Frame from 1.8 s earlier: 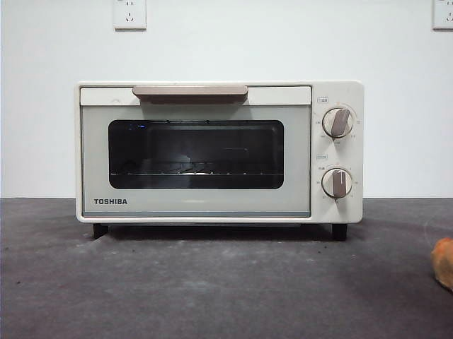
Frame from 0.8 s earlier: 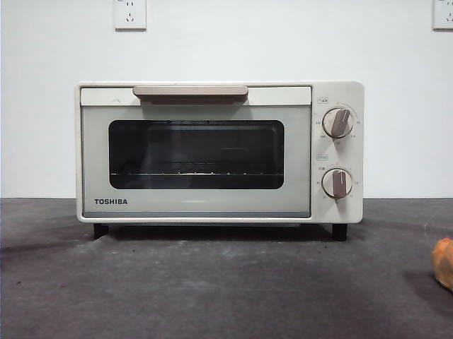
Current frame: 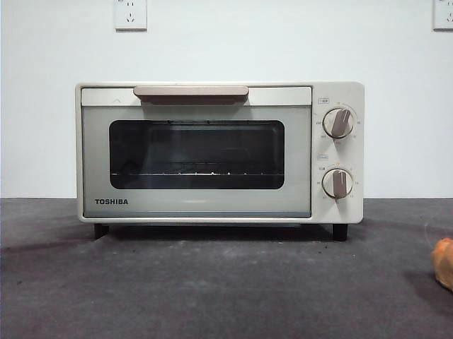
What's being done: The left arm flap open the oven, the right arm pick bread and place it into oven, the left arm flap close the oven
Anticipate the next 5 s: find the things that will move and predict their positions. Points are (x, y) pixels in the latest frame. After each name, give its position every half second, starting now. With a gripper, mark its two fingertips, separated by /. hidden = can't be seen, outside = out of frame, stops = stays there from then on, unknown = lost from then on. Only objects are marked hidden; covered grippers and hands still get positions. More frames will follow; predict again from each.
small golden bread loaf: (447, 264) (447, 264) (447, 264) (447, 264) (447, 264) (447, 264) (447, 264) (446, 210) (444, 103) hidden hidden
left gripper: outside outside outside outside outside outside outside outside (70, 4)/(75, 1) (123, 22)/(129, 18) (172, 52)/(178, 47)
right gripper: outside outside outside outside (430, 188)/(452, 184) (426, 237)/(452, 233) (447, 290)/(452, 271) (452, 233)/(452, 217) (445, 124)/(452, 116) outside outside

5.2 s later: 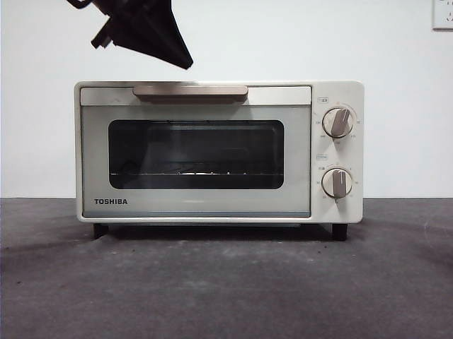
small golden bread loaf: hidden hidden hidden hidden hidden hidden hidden (305, 38) (247, 107) (237, 143) (236, 150)
oven door with window and brown handle: (196, 152) (196, 152) (195, 152) (192, 162) (188, 184) (186, 206) (185, 228) (185, 234) stops
left gripper: (186, 69)/(192, 63) (190, 88)/(195, 83) (189, 92)/(195, 87) (177, 126)/(184, 121) (156, 187)/(164, 180) (136, 227)/(144, 219) (113, 182)/(122, 175) outside outside outside outside
right gripper: outside outside outside outside outside outside outside (268, 25)/(315, 45) (228, 89)/(260, 107) (223, 128)/(251, 140) (221, 138)/(254, 149)

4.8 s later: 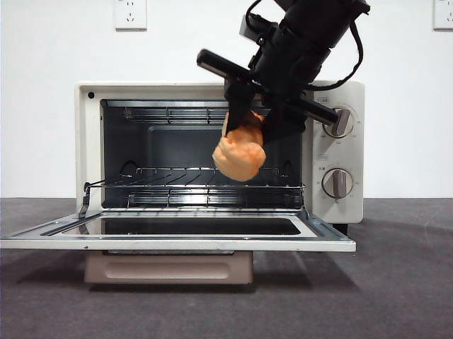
small golden bread loaf: (239, 146) (233, 156) (228, 163) stops
left gripper: outside outside outside outside outside outside outside (48, 117)/(57, 109) (9, 175)/(14, 170) (0, 246)/(1, 241) (2, 264)/(7, 259)
right gripper: (226, 136)/(253, 144) (215, 142)/(257, 155) (206, 141)/(260, 159) (200, 101)/(262, 125) (203, 8)/(276, 53) outside outside outside outside outside outside

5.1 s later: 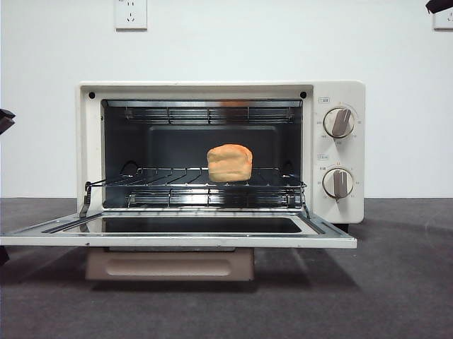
small golden bread loaf: (229, 163) (231, 152) (231, 153) (231, 157) stops
oven door with window and brown handle: (187, 232) (193, 171) (197, 152) stops
left gripper: (2, 265)/(8, 259) (66, 178)/(69, 174) (95, 123)/(97, 120) (102, 78)/(104, 75) outside outside outside outside outside outside outside

